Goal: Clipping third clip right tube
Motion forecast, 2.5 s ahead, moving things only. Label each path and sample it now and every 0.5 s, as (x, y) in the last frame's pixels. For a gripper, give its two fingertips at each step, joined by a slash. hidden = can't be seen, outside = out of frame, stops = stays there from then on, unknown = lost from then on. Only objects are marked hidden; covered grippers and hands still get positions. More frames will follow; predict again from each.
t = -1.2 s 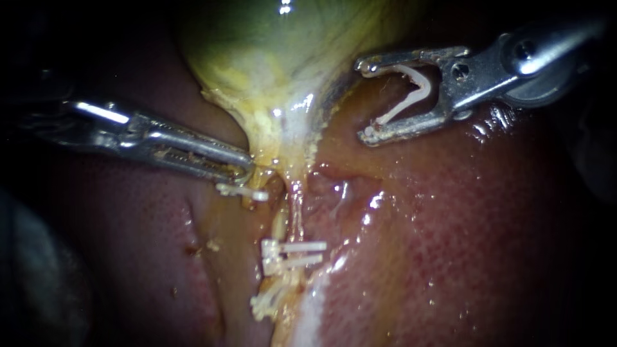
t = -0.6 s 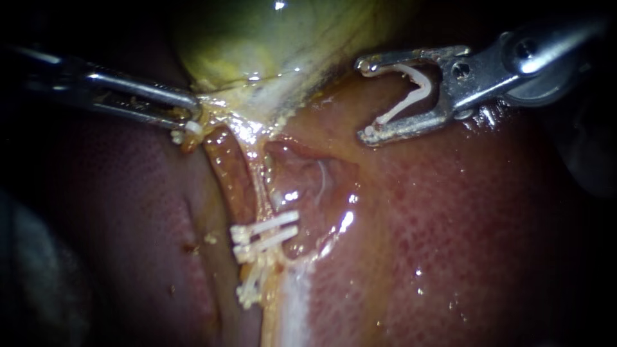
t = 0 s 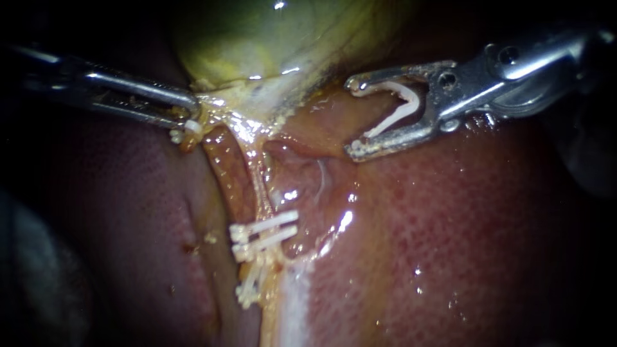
white surgical clip: (389, 114) (357, 147) (307, 172) (272, 185) (253, 160) (243, 139)
thin pale tissue tube: (263, 207) (263, 207) (263, 207) (264, 208) (264, 201) (263, 190)
right gripper: (347, 85)/(348, 152) (318, 126)/(313, 184) (276, 155)/(262, 202) (247, 174)/(230, 207) (225, 153)/(211, 171) (214, 135)/(202, 145)

